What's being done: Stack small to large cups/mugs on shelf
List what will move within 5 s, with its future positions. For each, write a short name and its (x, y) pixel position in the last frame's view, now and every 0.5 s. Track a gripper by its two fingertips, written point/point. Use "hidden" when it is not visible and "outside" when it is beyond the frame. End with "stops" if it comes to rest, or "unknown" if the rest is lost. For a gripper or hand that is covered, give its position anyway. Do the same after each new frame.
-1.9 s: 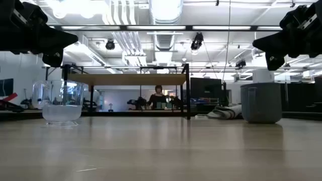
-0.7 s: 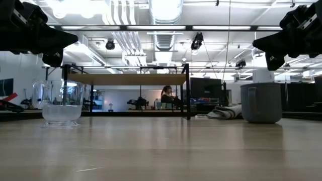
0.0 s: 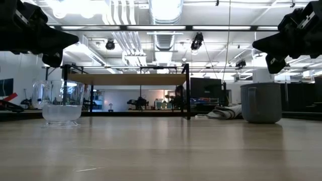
robot's left gripper: (76, 43)/(76, 43) (78, 44)/(78, 44) (78, 11)/(78, 11) outside outside outside outside outside stops
robot's right gripper: (253, 45)/(253, 45) (257, 12)/(257, 12) outside outside outside outside outside outside outside outside outside

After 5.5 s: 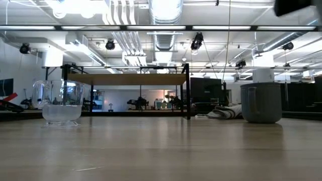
tall black cup: (294, 3) (168, 11) (170, 33) (172, 42) (175, 46) (175, 50) (174, 54) (174, 57) stops
robot's left gripper: outside outside (117, 7)/(117, 7) (154, 34)/(154, 34) (164, 49)/(164, 49) (161, 56)/(161, 56) (163, 55)/(163, 55) (160, 50)/(160, 50) (150, 40)/(150, 40) (143, 29)/(143, 29) (142, 28)/(142, 28)
robot's right gripper: outside outside (179, 28)/(179, 28) (177, 36)/(177, 36) (177, 40)/(177, 40) (171, 49)/(171, 49) (169, 49)/(170, 50) (168, 44)/(169, 45) (165, 42)/(167, 43) (167, 45)/(167, 45) (168, 47)/(168, 47)

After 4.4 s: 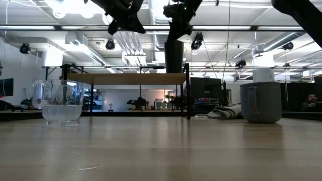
tall black cup: (174, 57) (174, 57) (173, 57) (167, 58) stops
gray mug: (261, 103) (261, 103) (261, 103) (261, 103) (261, 103) (261, 103) (261, 103) (261, 103) (261, 103) (252, 102) (210, 83)
robot's right gripper: (166, 44)/(167, 44) (168, 47)/(168, 47) (164, 51)/(164, 51) (159, 48)/(159, 48) (166, 32)/(166, 32) (194, 8)/(195, 12) (215, 28)/(218, 31) (253, 72)/(258, 71) (242, 82)/(247, 82) (241, 87)/(243, 87) (210, 71)/(210, 71)

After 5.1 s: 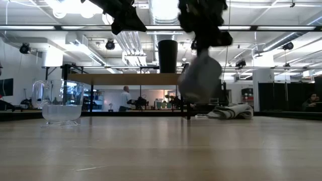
gray mug: (200, 78) (173, 41) (163, 45) (194, 83) (236, 101) (247, 104) stops
robot's left gripper: (145, 29)/(145, 29) (144, 30)/(144, 30) (140, 37)/(140, 37) (136, 51)/(136, 51) (135, 52)/(135, 52) (144, 35)/(144, 35) (140, 16)/(140, 16) (133, 4)/(133, 4) outside (135, 20)/(135, 20) (170, 53)/(170, 53)
robot's right gripper: (199, 57)/(199, 57) (176, 21)/(176, 21) (159, 18)/(159, 18) (161, 50)/(161, 50) (173, 49)/(173, 49) (189, 56)/(191, 57) (210, 54)/(213, 58) (238, 20)/(243, 24) (273, 8)/(282, 18) (278, 64)/(290, 74) (273, 71)/(284, 79)

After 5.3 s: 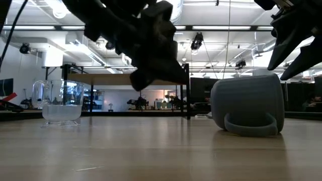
gray mug: (248, 105) (246, 105) (243, 98) (242, 92) (249, 97) (247, 99) (241, 101) stops
robot's left gripper: (187, 79)/(187, 79) (205, 86)/(205, 86) (205, 85)/(205, 85) (205, 85)/(205, 85) (202, 87)/(202, 87) (202, 83)/(202, 83) (201, 53)/(201, 53) (196, 16)/(196, 16) (189, 20)/(189, 20) (191, 11)/(191, 11) (192, 10)/(192, 10)
robot's right gripper: (273, 71)/(284, 79) (266, 71)/(275, 79) (248, 70)/(256, 77) (212, 56)/(218, 63) (226, 80)/(226, 80) (231, 78)/(231, 78) (230, 69)/(230, 69) (228, 44)/(228, 44) (210, 27)/(210, 27) (209, 22)/(209, 22) (208, 22)/(208, 22)

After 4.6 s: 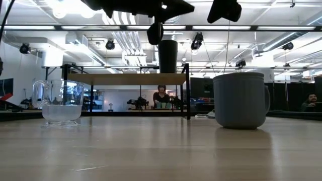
gray mug: (241, 101) (241, 101) (241, 101) (241, 101) (241, 101) (241, 101) (240, 101) (197, 62) (138, 15) (129, 36) (130, 45)
robot's left gripper: (191, 7)/(191, 7) (192, 10)/(192, 10) (192, 11)/(192, 11) (192, 11)/(192, 11) (192, 12)/(192, 12) outside outside outside outside outside outside
robot's right gripper: (209, 22)/(209, 22) (207, 21)/(207, 21) (201, 18)/(201, 18) (198, 13)/(200, 20) (232, 26)/(233, 34) (244, 56)/(242, 61) (237, 83)/(236, 84) (202, 65)/(202, 65) outside (130, 26)/(130, 26) (128, 38)/(128, 38)

